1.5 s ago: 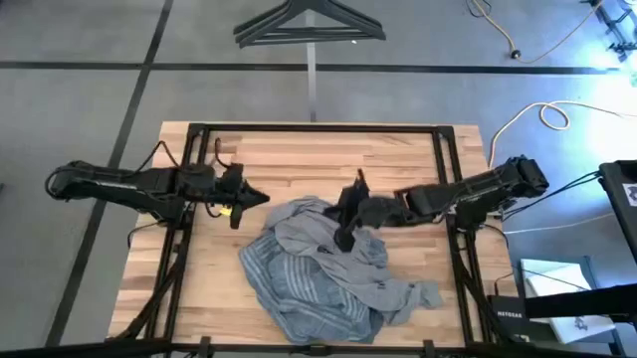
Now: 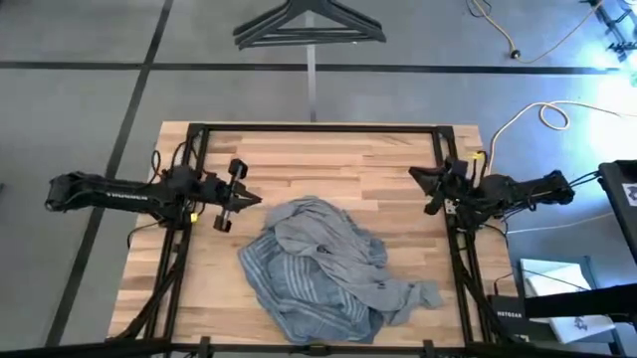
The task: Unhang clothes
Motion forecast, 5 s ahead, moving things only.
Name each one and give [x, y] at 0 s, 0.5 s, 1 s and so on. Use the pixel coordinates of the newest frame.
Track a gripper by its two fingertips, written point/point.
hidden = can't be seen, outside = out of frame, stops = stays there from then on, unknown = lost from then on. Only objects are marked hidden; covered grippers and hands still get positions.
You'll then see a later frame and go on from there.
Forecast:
left gripper: [262, 200]/[262, 200] [249, 197]/[249, 197] [237, 194]/[237, 194] [240, 199]/[240, 199] [242, 203]/[242, 203] [244, 206]/[244, 206] stops

